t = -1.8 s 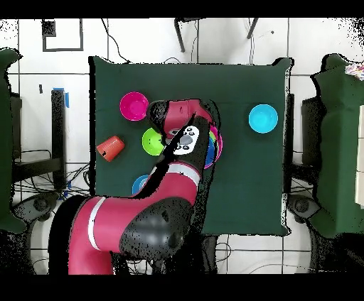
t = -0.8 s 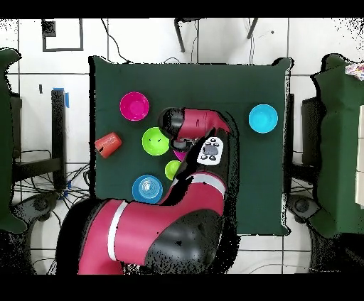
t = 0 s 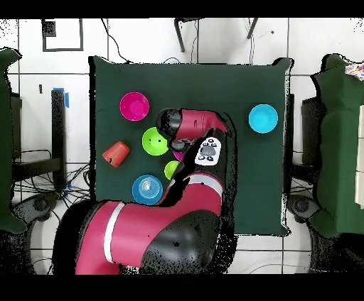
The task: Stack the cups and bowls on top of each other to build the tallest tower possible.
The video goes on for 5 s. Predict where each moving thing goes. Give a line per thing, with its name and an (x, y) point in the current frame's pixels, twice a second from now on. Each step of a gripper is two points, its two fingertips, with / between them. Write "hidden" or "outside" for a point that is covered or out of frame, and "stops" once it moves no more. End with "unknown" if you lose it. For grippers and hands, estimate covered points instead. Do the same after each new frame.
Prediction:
orange cup: (116, 154) (120, 158) (124, 161) (121, 159) (118, 156) (115, 154) (116, 154) (117, 155) hidden hidden (117, 156)
gripper: (185, 146)/(195, 147) (179, 144)/(189, 144) (173, 148)/(184, 148) (172, 150)/(183, 150) (166, 144)/(178, 144) (155, 129)/(168, 128) (153, 122)/(165, 121) (156, 118)/(168, 117) (151, 119)/(163, 118) (140, 114)/(152, 114) (136, 107)/(148, 107)

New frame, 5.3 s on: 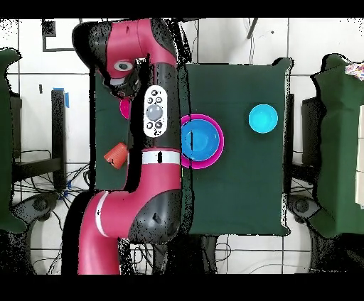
gripper: (138, 106)/(150, 105) (142, 109)/(153, 109) (140, 108)/(150, 108) (132, 96)/(144, 96) (127, 89)/(138, 90) (124, 89)/(135, 90) (125, 82)/(135, 82) (128, 84)/(139, 85) (133, 84)/(143, 85) (129, 80)/(139, 80) (120, 83)/(131, 84)

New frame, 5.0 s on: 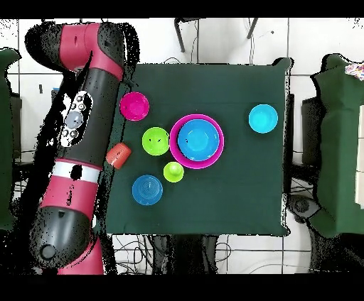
gripper: (120, 83)/(131, 84) (124, 88)/(134, 90) (132, 96)/(143, 98) (135, 100)/(145, 103) (129, 102)/(139, 104) (129, 103)/(139, 105) (134, 105)/(144, 108) (142, 105)/(151, 108) stops

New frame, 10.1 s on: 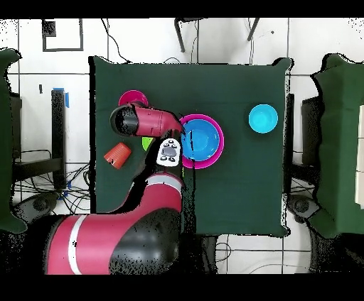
small pink bowl: (133, 105) (132, 103) (129, 104) (128, 104) (127, 103) (124, 102) (122, 99) hidden hidden (122, 114) (134, 102)
gripper: (140, 106)/(150, 108) (139, 105)/(149, 106) (136, 105)/(146, 106) (134, 105)/(145, 106) (133, 104)/(144, 105) (134, 102)/(135, 103) (133, 101)/(133, 101) (133, 105)/(133, 105) (132, 122)/(132, 122) (134, 117)/(134, 117) (150, 102)/(150, 102)

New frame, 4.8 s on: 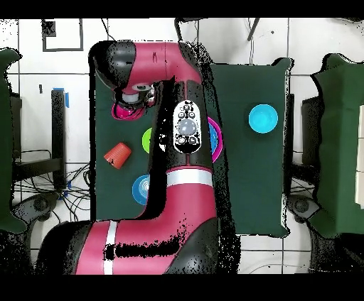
small pink bowl: (128, 107) (143, 96) (152, 91) (159, 93) (168, 89) (178, 83) (192, 80) (209, 84) (222, 91) (227, 98) (217, 106)
gripper: (144, 107)/(144, 107) (158, 98)/(158, 98) (169, 93)/(169, 93) (178, 94)/(178, 94) (189, 88)/(189, 88) (202, 79)/(202, 79) (216, 78)/(216, 78) (231, 84)/(231, 84) (245, 88)/(245, 88) (246, 94)/(246, 94) (232, 105)/(232, 105)

